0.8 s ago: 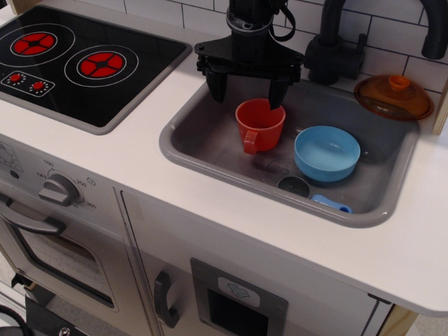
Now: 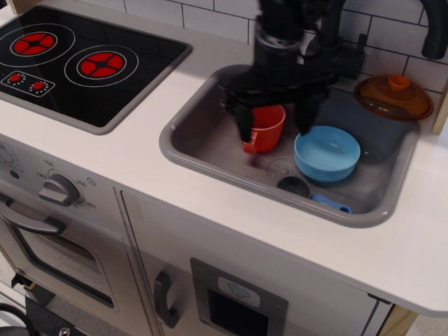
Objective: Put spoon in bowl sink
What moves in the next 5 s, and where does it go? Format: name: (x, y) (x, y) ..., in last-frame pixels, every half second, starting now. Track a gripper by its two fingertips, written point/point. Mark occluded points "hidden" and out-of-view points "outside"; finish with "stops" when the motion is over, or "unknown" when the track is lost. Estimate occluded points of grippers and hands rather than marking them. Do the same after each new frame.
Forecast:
grey spoon with blue handle: (313, 196) (313, 196) (313, 196) (313, 196) (313, 196) (314, 195) (318, 191) (312, 186) (326, 171) (342, 155) (341, 146)
black robot gripper: (246, 141)/(304, 134) (284, 165)/(337, 151) (323, 189)/(370, 169) (336, 202)/(379, 184) (330, 207)/(371, 196) (327, 212)/(365, 207) (336, 216)/(358, 209) (332, 211)/(355, 201) (346, 198)/(370, 186) (359, 181)/(385, 171) (354, 171)/(381, 162)

